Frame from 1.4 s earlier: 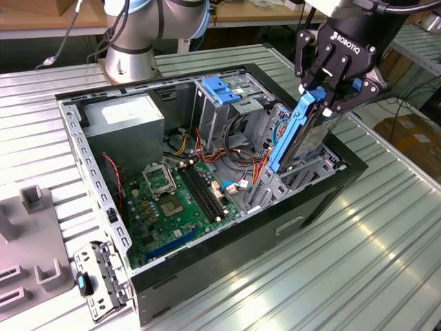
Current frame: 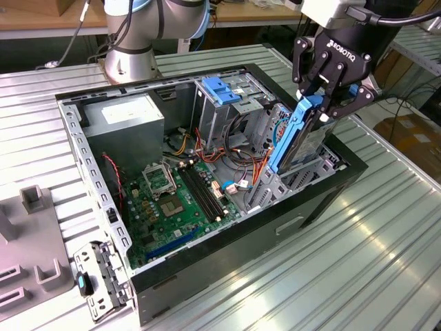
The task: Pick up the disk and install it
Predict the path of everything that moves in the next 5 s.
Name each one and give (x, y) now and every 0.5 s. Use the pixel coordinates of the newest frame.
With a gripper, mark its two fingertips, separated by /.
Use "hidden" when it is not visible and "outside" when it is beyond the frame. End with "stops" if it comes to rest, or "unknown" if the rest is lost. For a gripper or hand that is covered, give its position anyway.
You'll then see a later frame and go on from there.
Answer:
hard disk in blue caddy: (311, 132) (311, 132) (311, 132) (311, 132) (294, 163) (283, 183) stops
gripper: (302, 115)/(314, 127) (302, 115)/(314, 127) (302, 115)/(314, 127) (302, 115)/(314, 127) (299, 111)/(318, 129) (298, 116)/(315, 134) (301, 129)/(307, 135) (305, 137)/(305, 137) (308, 141)/(308, 141) stops

